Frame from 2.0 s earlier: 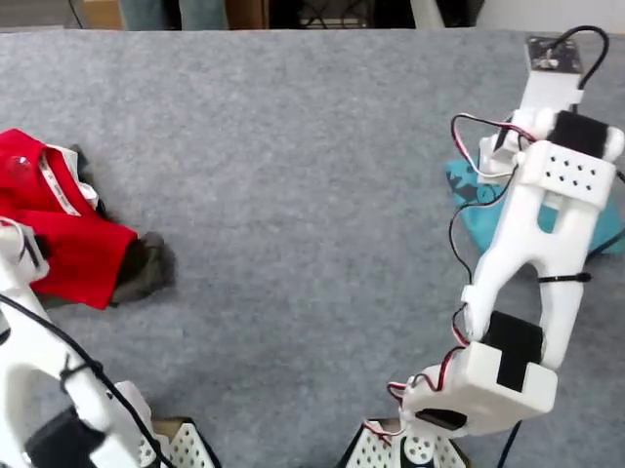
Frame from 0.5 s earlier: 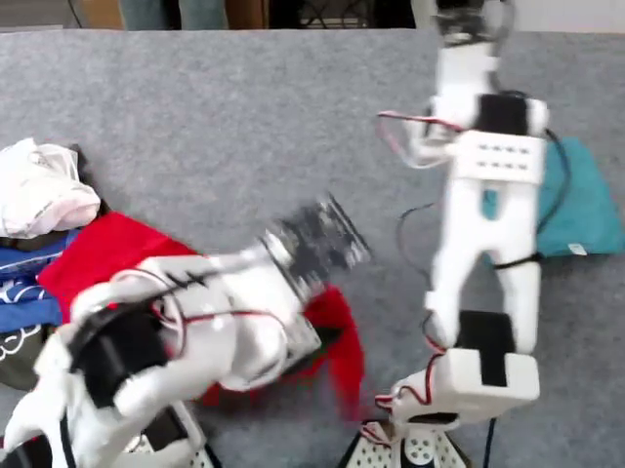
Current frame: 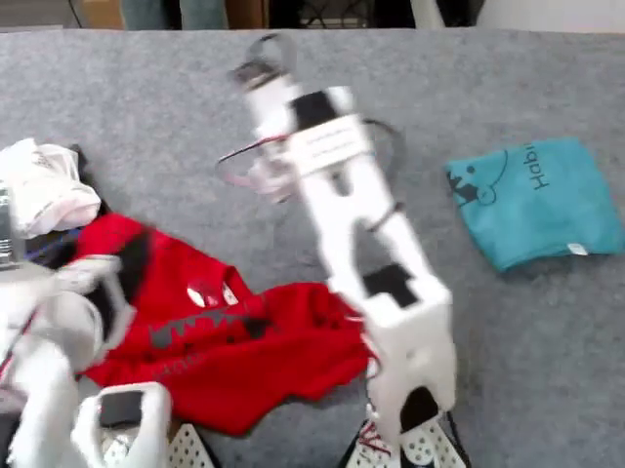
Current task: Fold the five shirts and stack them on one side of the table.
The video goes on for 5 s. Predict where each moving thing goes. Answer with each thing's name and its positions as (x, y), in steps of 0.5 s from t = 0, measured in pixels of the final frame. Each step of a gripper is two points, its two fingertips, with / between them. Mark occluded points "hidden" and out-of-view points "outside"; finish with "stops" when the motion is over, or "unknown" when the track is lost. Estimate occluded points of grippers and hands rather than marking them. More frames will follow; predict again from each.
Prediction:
red shirt: (217, 331) (211, 330) (209, 324) (299, 294) (328, 284) (335, 283) (319, 281) (293, 275) (301, 278) (311, 286) (314, 289)
white shirt: (44, 188) (44, 188) (44, 188) (44, 188) (44, 188) (44, 188) (44, 188) (44, 188) (43, 187) (36, 180) (27, 156)
blue shirt: (49, 285) (49, 285) (49, 285) (49, 285) (49, 285) (49, 285) (48, 284) (45, 283) (43, 282) (36, 275) (31, 264)
dark olive shirt: (70, 312) (70, 312) (70, 312) (70, 312) (70, 312) (70, 312) (66, 312) (55, 310) (53, 309) (38, 311) (31, 313)
left gripper: (142, 249)/(151, 227) (31, 302)/(37, 292) (31, 304)/(37, 294) (116, 270)/(122, 262) (184, 274)/(190, 269) (222, 305)/(229, 302) (165, 281)/(172, 278) (99, 230)/(112, 225) (91, 238)/(127, 229) (57, 239)/(89, 233) (41, 220)/(67, 214)
right gripper: (275, 201)/(287, 195) (200, 281)/(215, 273) (227, 257)/(233, 254) (384, 217)/(391, 215) (432, 203)/(438, 202) (418, 201)/(425, 200) (411, 199)/(418, 198) (411, 203)/(418, 201) (434, 224)/(440, 220) (453, 251)/(460, 247) (461, 261)/(468, 257)

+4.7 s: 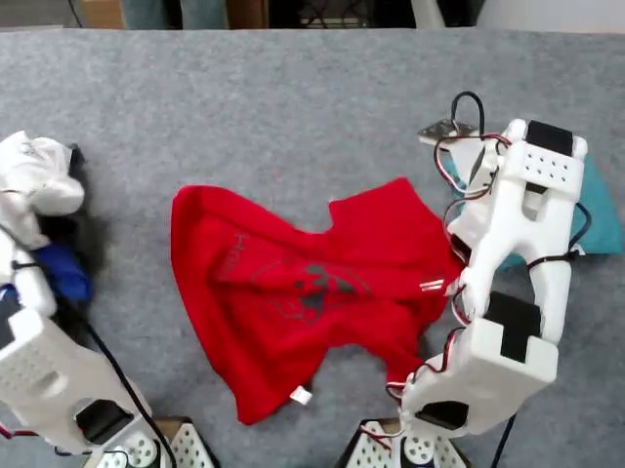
red shirt: (314, 289) (314, 289) (314, 289) (314, 289) (314, 289) (314, 289) (314, 289) (314, 289) (317, 279) (327, 269) (332, 268)
white shirt: (33, 177) (23, 141) (21, 131) stops
blue shirt: (33, 273) (30, 258) stops
left gripper: (44, 240)/(74, 234) (40, 207)/(63, 200) (84, 209)/(98, 202) (139, 235)/(145, 232) (140, 241)/(147, 238) (142, 247)/(148, 244) (143, 248)/(148, 245) (143, 248)/(148, 245) (157, 230)/(164, 227) (195, 210)/(201, 206) (215, 223)/(222, 221)
right gripper: (461, 261)/(468, 257) (461, 261)/(468, 257) (438, 235)/(457, 228) (399, 200)/(423, 192) (389, 189)/(411, 181) (389, 187)/(409, 181) (393, 186)/(407, 181) (396, 188)/(404, 185) (420, 171)/(427, 168) (453, 150)/(459, 148) (462, 145)/(468, 144)

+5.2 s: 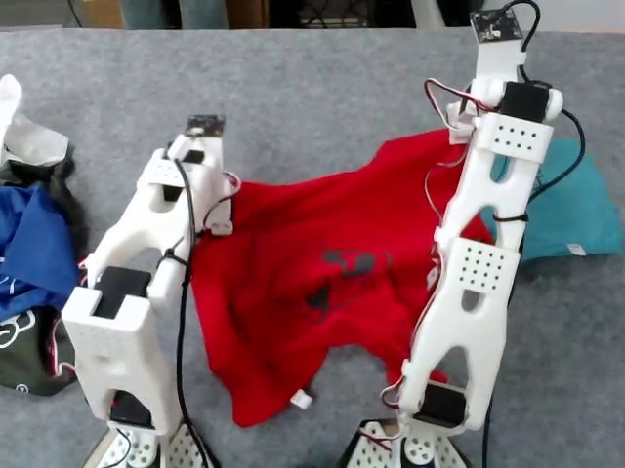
red shirt: (332, 269) (335, 276) (332, 272) (332, 272) (333, 272) (334, 273) (331, 270) (329, 268) (329, 268) (326, 264) (323, 259)
left gripper: (217, 236)/(225, 234) (213, 273)/(221, 271) (224, 218)/(230, 214) (218, 172)/(225, 168) (229, 192)/(236, 188) (240, 213)/(247, 209) (226, 197)/(232, 194) (199, 147)/(216, 143) (213, 167)/(238, 158) (210, 163)/(230, 156) (201, 150)/(212, 146)

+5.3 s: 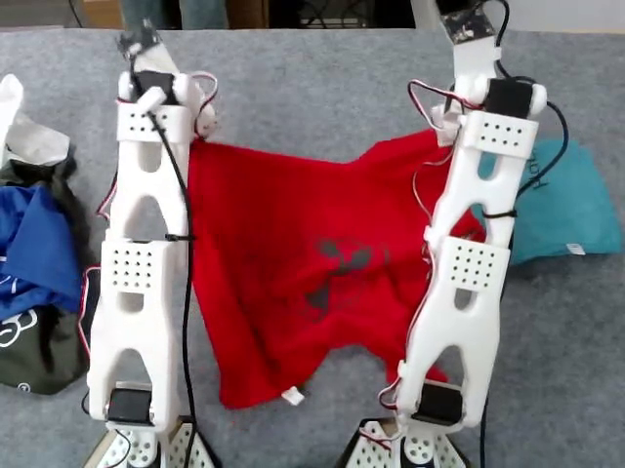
red shirt: (320, 255) (302, 195) (361, 168) (361, 210) (342, 249) (316, 218) (291, 187) (294, 223) (294, 240) (292, 244) (290, 248)
left gripper: (195, 142)/(201, 139) (145, 58)/(152, 54) (61, 74)/(70, 71) (55, 140)/(65, 137) (75, 191)/(86, 187) (111, 152)/(120, 149) (146, 113)/(153, 110) (155, 209)/(162, 207) (159, 259)/(166, 257) (159, 279)/(166, 277) (158, 295)/(165, 293)
right gripper: (445, 142)/(452, 140) (463, 40)/(472, 38) (557, 9)/(570, 7) (574, 10)/(588, 8) (552, 13)/(566, 11) (469, 12)/(480, 10) (387, 10)/(394, 8) (395, 130)/(402, 127) (406, 210)/(413, 207) (418, 265)/(425, 261) (426, 311)/(433, 307)

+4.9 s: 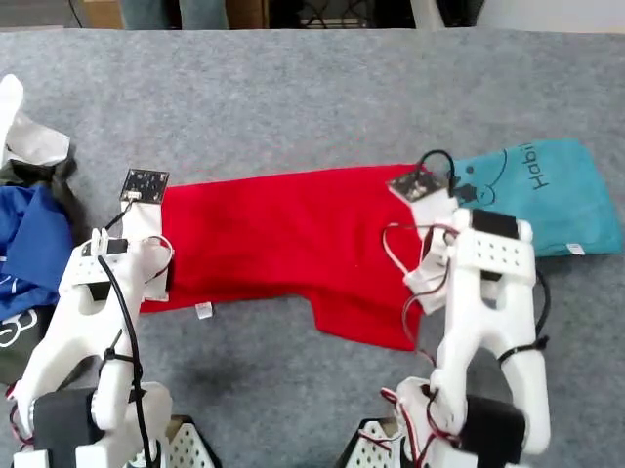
left gripper: (160, 294)/(167, 292) (151, 296)/(158, 294) (150, 296)/(161, 294) (127, 282)/(145, 278) (125, 255)/(146, 250) (137, 244)/(162, 238) stops
right gripper: (428, 308)/(435, 304) (421, 324)/(428, 320) (414, 321)/(426, 316) (396, 300)/(415, 291) (364, 281)/(385, 272) (349, 289)/(370, 279) (346, 299)/(367, 289) (342, 310)/(364, 298) (341, 321)/(362, 309) (345, 337)/(363, 325) (358, 329)/(377, 319)

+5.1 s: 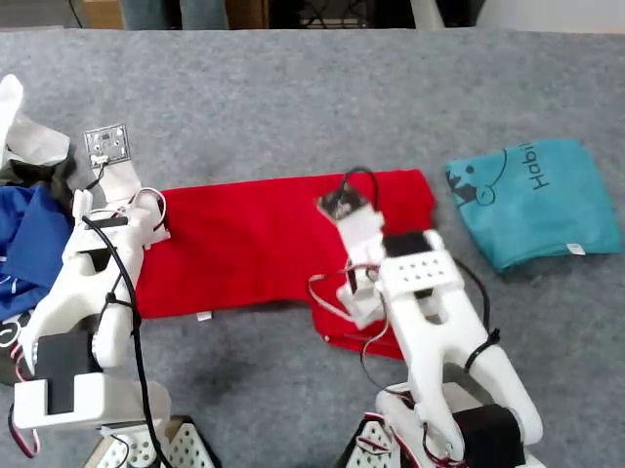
left gripper: (137, 244)/(162, 238) (135, 244)/(161, 238) (135, 242)/(160, 236) (135, 240)/(159, 234) (136, 237)/(161, 232) (135, 234)/(159, 228) (134, 231)/(157, 225) (134, 215)/(157, 208) (129, 208)/(151, 200) (129, 234)/(151, 226) (135, 261)/(157, 254)
right gripper: (361, 326)/(381, 316) (384, 277)/(405, 269) (401, 233)/(422, 227) (414, 195)/(436, 191) (419, 188)/(441, 185) (418, 192)/(439, 189) (416, 198)/(435, 196) (411, 196)/(428, 195) (407, 193)/(421, 191) (409, 210)/(419, 208) (409, 227)/(418, 224)

